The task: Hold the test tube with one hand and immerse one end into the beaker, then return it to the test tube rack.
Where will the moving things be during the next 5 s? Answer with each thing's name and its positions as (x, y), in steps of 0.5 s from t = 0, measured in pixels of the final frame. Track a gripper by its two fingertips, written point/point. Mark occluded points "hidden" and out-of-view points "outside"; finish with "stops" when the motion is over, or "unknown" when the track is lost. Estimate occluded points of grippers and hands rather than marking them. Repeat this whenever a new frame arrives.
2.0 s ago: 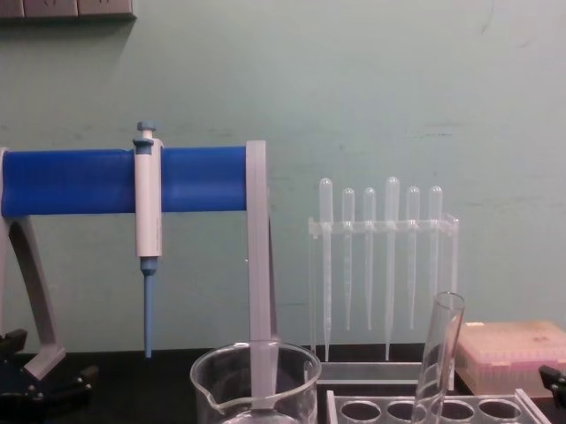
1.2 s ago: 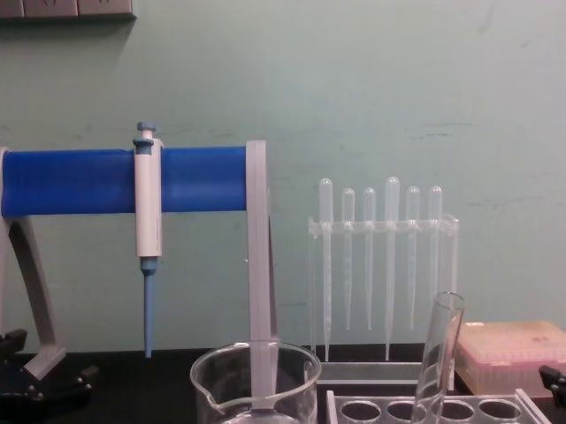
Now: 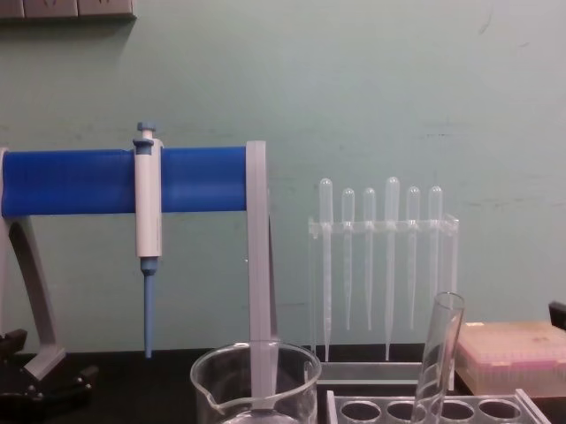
glass test tube: (428, 412) (428, 412) (428, 412) (428, 412) (428, 412) (428, 412) (428, 412) (429, 410) (433, 383) (439, 288) (445, 231)
robot's right gripper: (557, 319)/outside (564, 327)/outside (554, 409)/outside outside/(490, 353) (441, 409)/(443, 344) (427, 406)/(433, 342) (427, 392)/(430, 350) (432, 377)/(434, 361) (434, 363)/(435, 347) (438, 248)/(438, 237) (447, 181)/(446, 173)

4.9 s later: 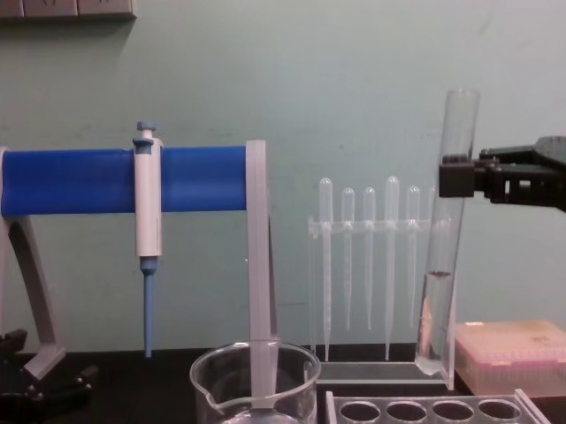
glass test tube: (446, 233) (444, 222) (443, 215) stops
robot's right gripper: (446, 188)/(445, 180) (444, 166)/(443, 158) stops

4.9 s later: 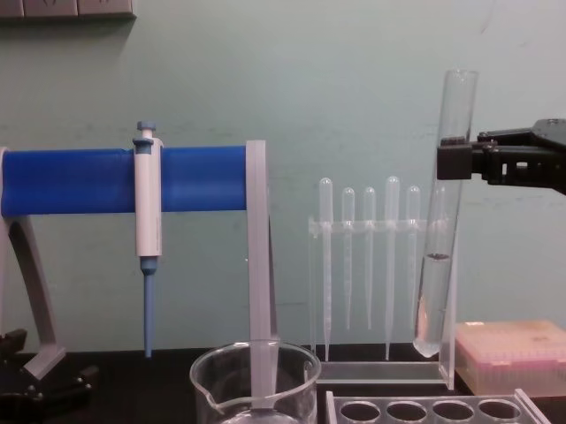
glass test tube: (443, 215) (443, 215) (443, 215) (443, 215) (443, 215) (443, 215) (427, 201) (392, 178) (329, 170) (293, 214) (274, 265)
robot's right gripper: (445, 167)/(444, 159) (445, 167)/(444, 159) (445, 167)/(444, 159) (445, 167)/(444, 159) (445, 167)/(444, 159) (445, 167)/(444, 159) (444, 166)/(443, 158) (397, 130)/(398, 123) (330, 112)/(332, 106) (283, 150)/(286, 144) (271, 214)/(275, 206)

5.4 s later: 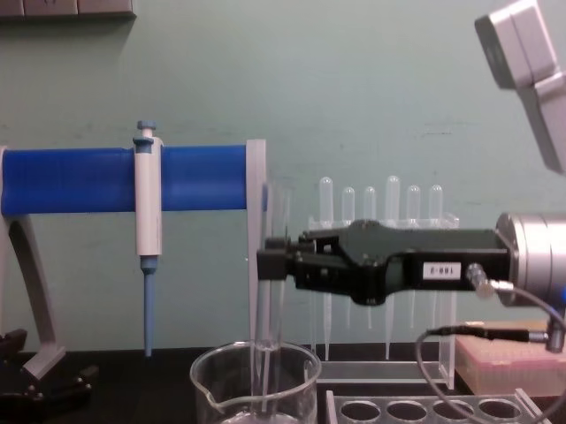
glass test tube: (269, 310) (276, 356) (278, 381) stops
robot's right gripper: (265, 259)/(270, 249) (269, 310)/(273, 298) (269, 340)/(274, 327) stops

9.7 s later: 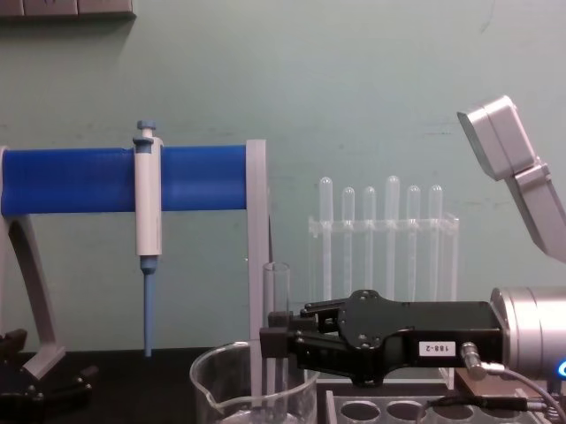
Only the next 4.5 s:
glass test tube: (275, 382) (275, 382) (278, 346) (281, 309) (294, 266) (348, 201) (432, 246) (452, 296) (434, 341) (425, 374)
robot's right gripper: (267, 342)/(272, 329) (267, 342)/(272, 329) (267, 342)/(272, 329) (267, 325)/(272, 312) (286, 213)/(291, 203) (344, 160)/(348, 151) (432, 201)/(434, 191) (454, 250)/(455, 239) (430, 291)/(432, 280) (421, 338)/(423, 326)

